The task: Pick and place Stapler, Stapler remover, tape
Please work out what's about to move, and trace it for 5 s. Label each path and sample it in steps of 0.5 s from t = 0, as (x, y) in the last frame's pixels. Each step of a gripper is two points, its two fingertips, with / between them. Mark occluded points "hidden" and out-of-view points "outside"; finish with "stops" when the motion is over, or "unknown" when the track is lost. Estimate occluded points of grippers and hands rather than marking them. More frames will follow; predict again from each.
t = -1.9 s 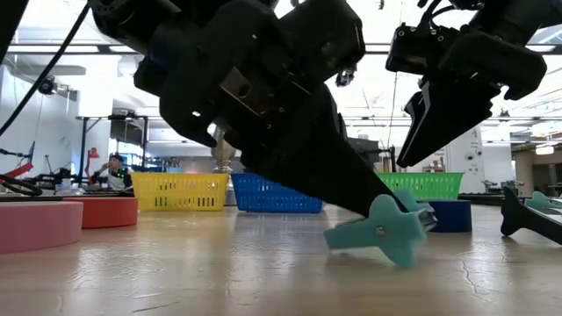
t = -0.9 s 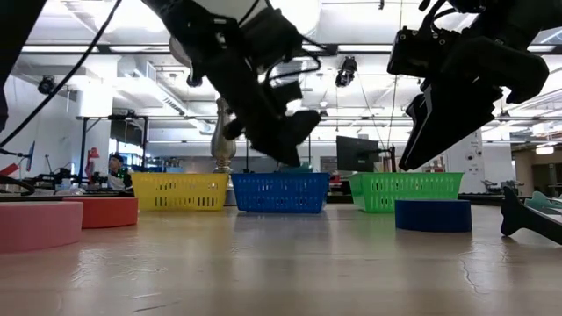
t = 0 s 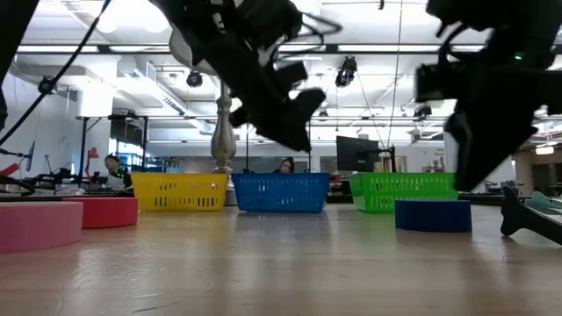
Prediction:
teal staple remover: (544, 208) (544, 208) (543, 208) (540, 208) (540, 209) (542, 209) (545, 210) (505, 192) (435, 162) (366, 132) (321, 149)
robot's left gripper: (296, 147)/(305, 148) (307, 131)/(315, 131) (308, 130)/(316, 130) (308, 130)/(316, 130) (308, 130)/(316, 130) (309, 130)/(316, 129) (309, 130)/(316, 129) (311, 128)/(318, 128) (317, 99)/(324, 95) (310, 68)/(318, 61) (304, 64)/(314, 56)
robot's right gripper: (468, 190)/(462, 188) (527, 183)/(528, 182) outside outside (536, 198)/(540, 195) (536, 203)/(542, 201) (519, 214)/(519, 214) (528, 215)/(527, 215) (447, 166)/(446, 166) (342, 118)/(343, 118) (302, 117)/(303, 118)

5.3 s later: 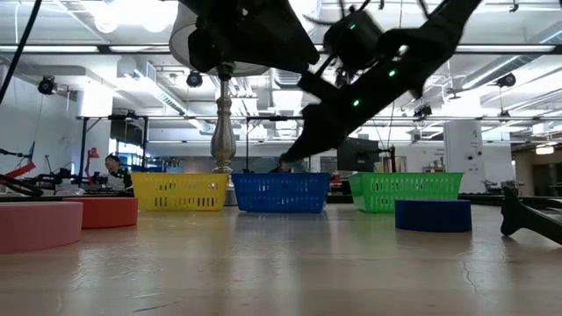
black staple remover: (532, 218) (532, 218) (532, 218) (532, 218) (532, 217) (532, 216) (531, 217) (529, 218) (525, 218) (519, 197) (441, 159)
robot's left gripper: (303, 66)/(313, 58) (301, 68)/(311, 60) (298, 72)/(308, 65) (293, 83)/(301, 78) (294, 93)/(302, 90) (295, 95)/(303, 92) (295, 95)/(303, 92) (295, 95)/(303, 92) (295, 95)/(303, 92) (295, 95)/(303, 92) (295, 92)/(304, 88)
robot's right gripper: (284, 160)/(286, 159) (281, 171)/(284, 169) (324, 165)/(326, 163) (439, 149)/(433, 156) (541, 174)/(530, 184) outside/(540, 193) outside/(547, 217) outside/(545, 230) outside/(541, 227) (552, 206)/(533, 204) (429, 120)/(421, 117)

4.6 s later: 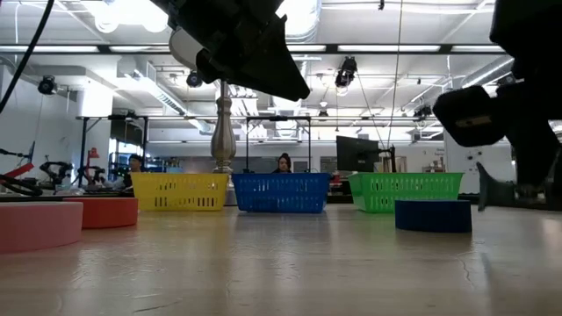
black staple remover: (518, 192) (422, 151) (341, 123) (320, 144) (311, 165) hidden hidden hidden hidden hidden hidden
blue tape roll: (433, 215) (433, 215) (433, 215) (433, 215) (433, 215) (433, 215) (433, 215) (433, 215) (433, 215) (443, 215) (430, 165)
blue plastic basket: (280, 192) (280, 192) (280, 192) (280, 192) (283, 190) (287, 189) (292, 190) (296, 192) stops
robot's right gripper: (547, 191)/(528, 190) (401, 113)/(396, 109) (337, 127)/(338, 125) (311, 150)/(311, 149) (307, 166)/(307, 164) (313, 178)/(315, 173) (329, 130)/(328, 127) (441, 123)/(426, 131) (422, 198)/(415, 198) (425, 212)/(421, 212) (420, 150)/(418, 150)

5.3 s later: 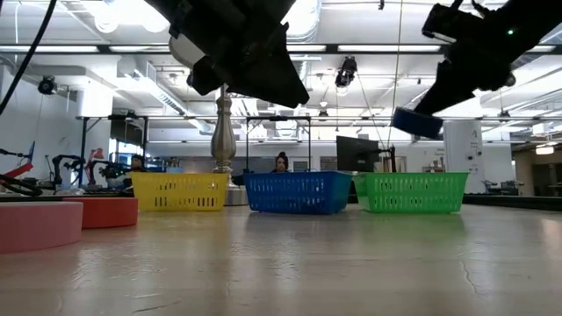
blue tape roll: (417, 123) (426, 163) (428, 195) (427, 200) stops
robot's left gripper: (293, 102)/(303, 98) (284, 117)/(294, 113) (280, 124)/(290, 120) (280, 124)/(290, 120) (284, 106)/(294, 99) (195, 162)/(204, 159) (172, 177)/(185, 175) (135, 183)/(146, 183) (124, 197)/(140, 198) (127, 187)/(143, 187) (114, 195)/(133, 196)
robot's right gripper: (412, 117)/(412, 116) (422, 157)/(423, 157) (427, 181)/(428, 180) (420, 182)/(423, 179) (405, 144)/(407, 143) stops

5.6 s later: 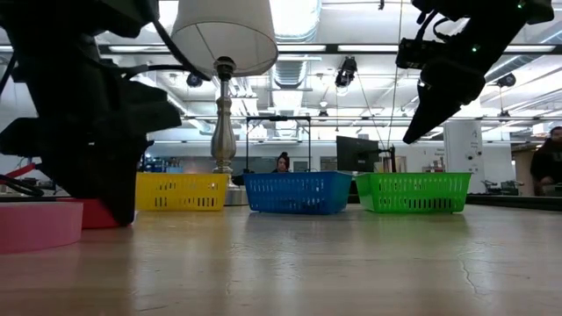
red tape roll: (93, 212) (168, 155) (243, 98) (292, 87) (311, 103) (311, 106) (316, 100) (321, 93) (322, 95) (333, 113) (368, 132)
robot's left gripper: (108, 218)/(126, 219) (195, 172)/(199, 171) (286, 78)/(289, 77) (304, 95)/(309, 95) (327, 105)/(332, 107) (326, 105)/(331, 106) (329, 102)/(334, 103) (334, 95)/(340, 96) (334, 97)/(344, 98) (331, 97)/(348, 98) (330, 106)/(349, 107)
robot's right gripper: (406, 141)/(407, 140) (404, 140)/(405, 139) (361, 86)/(362, 97) (344, 80)/(346, 93) (333, 89)/(337, 102) (332, 84)/(336, 99) (331, 80)/(335, 97) (330, 77)/(333, 94) (331, 80)/(332, 91) (338, 95)/(339, 104) (371, 129)/(375, 133)

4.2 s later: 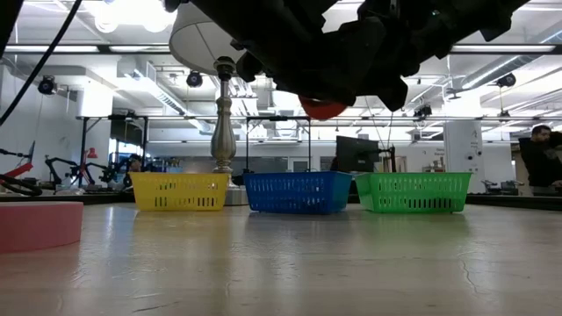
red tape roll: (322, 96) (341, 124) (386, 137) (396, 164) (400, 185) (401, 187) (394, 181) (395, 185) (397, 191) (399, 194) (400, 195)
robot's left gripper: (334, 97)/(346, 98) (332, 98)/(351, 99) (329, 107)/(348, 108) (329, 107)/(347, 108) (331, 108)/(349, 109) (331, 109)/(349, 110) (331, 109)/(349, 110) (332, 110)/(350, 110) (331, 110)/(350, 111) (340, 114)/(359, 113) (311, 76)/(326, 66)
robot's right gripper: (332, 83)/(334, 94) (347, 112)/(349, 120) (389, 129)/(393, 131) (396, 156)/(402, 159) (394, 174)/(400, 179) (400, 180)/(407, 185) (398, 177)/(403, 181) (394, 174)/(398, 179) (393, 176)/(399, 179) (407, 184)/(414, 184) (400, 159)/(406, 161)

